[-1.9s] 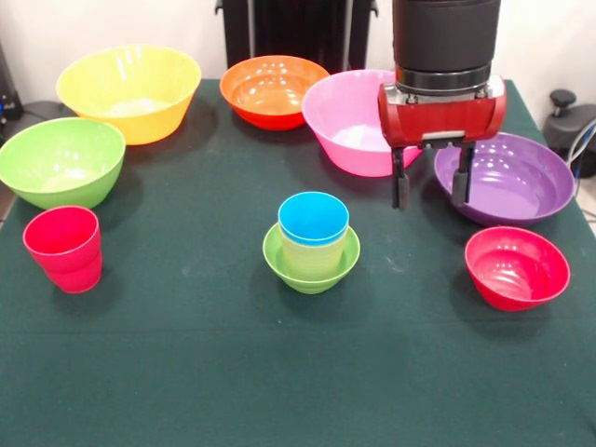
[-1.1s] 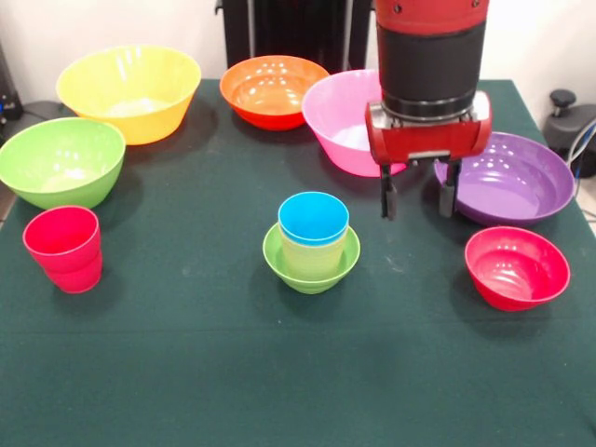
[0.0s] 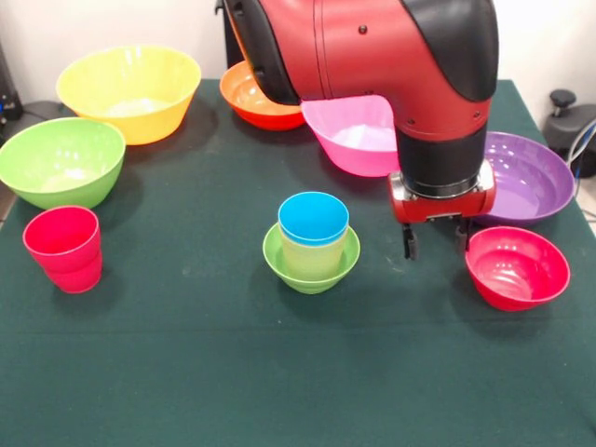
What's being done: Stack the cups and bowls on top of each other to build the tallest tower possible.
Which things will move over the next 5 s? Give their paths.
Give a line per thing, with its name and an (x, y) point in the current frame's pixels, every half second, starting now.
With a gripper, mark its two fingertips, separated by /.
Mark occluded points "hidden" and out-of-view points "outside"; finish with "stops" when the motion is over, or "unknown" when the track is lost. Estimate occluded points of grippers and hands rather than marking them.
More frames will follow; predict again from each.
small red bowl: (517, 268) (524, 267) (529, 264) stops
gripper: (459, 253)/(422, 257) (465, 254)/(429, 258) (468, 260)/(431, 264) (468, 261)/(430, 266) (468, 261)/(430, 266) (471, 263)/(434, 267) (481, 271)/(442, 275) (489, 274)/(450, 279) (505, 272)/(466, 277) (516, 270)/(477, 276) (516, 270)/(477, 276)

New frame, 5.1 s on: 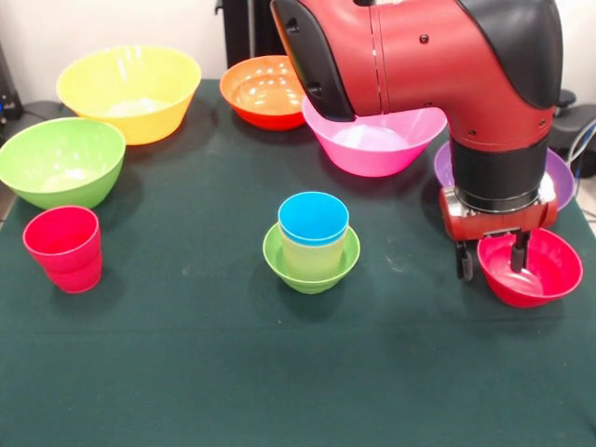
small red bowl: (529, 264) (529, 264) (529, 264) (529, 264) (538, 267) (542, 268) (555, 274) (568, 285) (553, 283) (499, 266) (480, 254)
gripper: (516, 270)/(477, 276) (515, 271)/(477, 277) (510, 272)/(473, 277) (501, 273)/(479, 276) (498, 273)/(498, 273) (502, 273)/(502, 273) (511, 275)/(511, 275) (525, 289)/(525, 289) (500, 285)/(500, 285) (446, 271)/(446, 271) (426, 257)/(426, 257)

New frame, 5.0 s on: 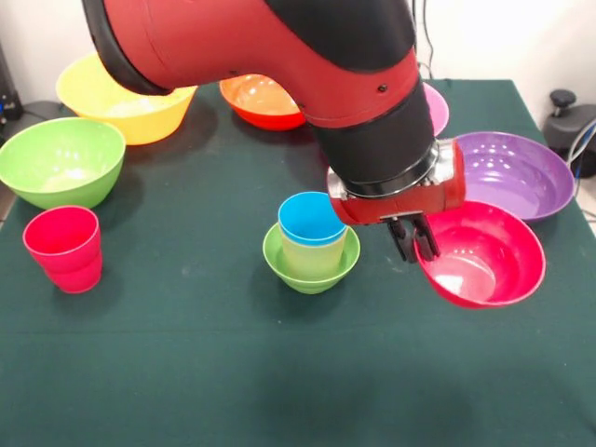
small red bowl: (480, 254) (455, 234) (426, 208) (405, 198) (372, 202) (338, 205) (335, 206) (345, 196) (330, 191) (307, 190) (304, 184)
gripper: (426, 257)/(426, 257) (408, 242)/(408, 242) (372, 213)/(372, 213) (353, 204)/(353, 204) (324, 208)/(324, 208) (289, 210)/(289, 210) (286, 211)/(286, 211) (295, 203)/(295, 203) (284, 198)/(284, 198) (259, 198)/(259, 198) (255, 195)/(255, 195)

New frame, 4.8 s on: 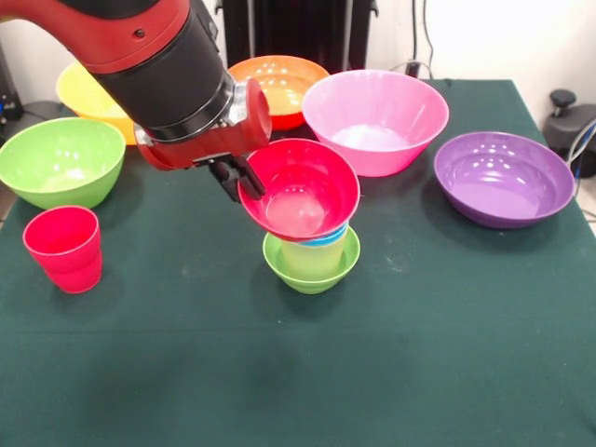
small red bowl: (298, 189) (314, 177) (327, 167) (332, 167) (332, 173) (333, 176) (328, 179) (323, 187) (329, 197) (330, 197) (321, 197)
gripper: (252, 197)/(252, 197) (269, 188)/(269, 188) (284, 176)/(284, 176) (290, 177)/(290, 177) (288, 185)/(288, 185) (289, 187)/(289, 187) (283, 190)/(283, 190) (276, 198)/(276, 198) (284, 207)/(284, 207) (285, 207)/(285, 207) (279, 207)/(279, 207)

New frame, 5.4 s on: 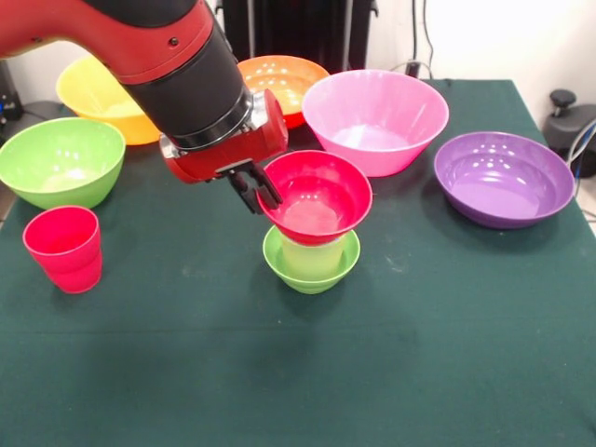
gripper: (270, 207)/(270, 207) (263, 206)/(263, 206) (266, 204)/(266, 204) (276, 199)/(276, 199) (279, 199)/(279, 199) (269, 204)/(269, 204) (266, 207)/(266, 207) (267, 207)/(267, 207) (273, 203)/(273, 203) (279, 200)/(279, 200) (281, 200)/(281, 200)

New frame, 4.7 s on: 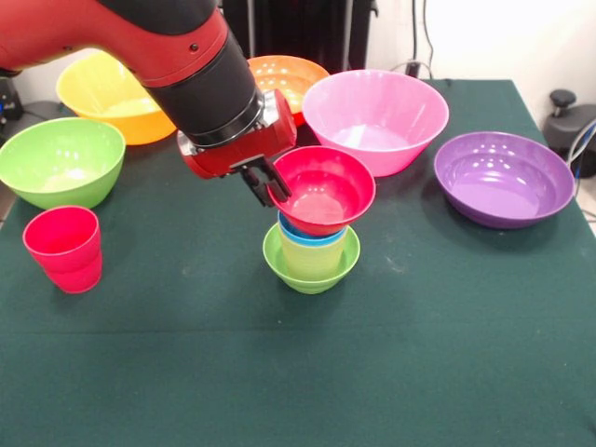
gripper: (280, 200)/(280, 200) (280, 200)/(280, 200) (279, 202)/(279, 202) (279, 204)/(279, 204) (292, 199)/(265, 209) (299, 198)/(263, 211) (306, 197)/(270, 211) (313, 195)/(276, 210) (301, 202)/(262, 216) (276, 210)/(235, 223) (269, 211)/(226, 224)

